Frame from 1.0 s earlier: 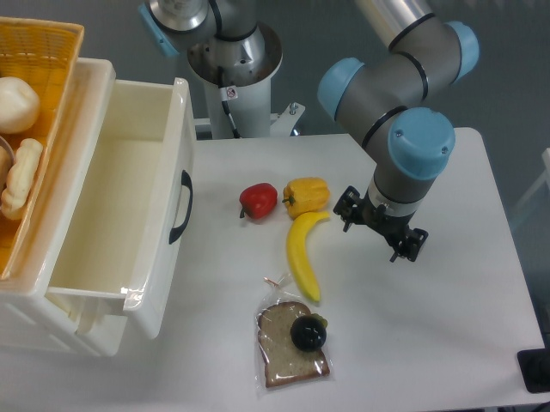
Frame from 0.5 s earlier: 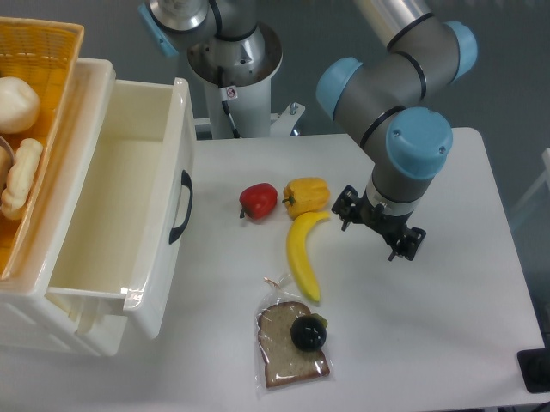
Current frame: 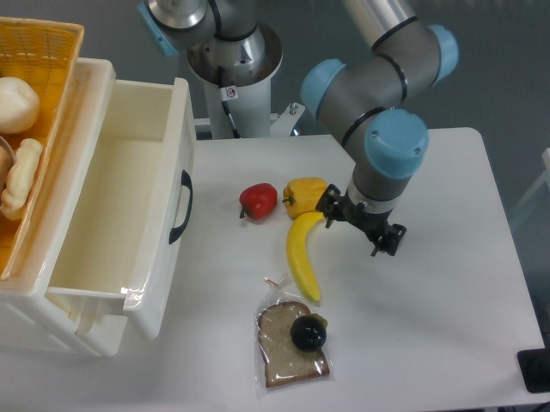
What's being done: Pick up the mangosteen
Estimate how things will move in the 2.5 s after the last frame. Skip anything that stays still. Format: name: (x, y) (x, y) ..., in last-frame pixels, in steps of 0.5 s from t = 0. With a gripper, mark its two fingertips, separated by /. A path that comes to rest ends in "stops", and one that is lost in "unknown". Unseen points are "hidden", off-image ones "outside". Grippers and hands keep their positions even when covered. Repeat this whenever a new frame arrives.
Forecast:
gripper: (377, 250)/(335, 224) (355, 271)/(311, 248) (345, 300)/(300, 279) (346, 322)/(297, 312) (340, 333)/(292, 325) (327, 336)/(290, 329)

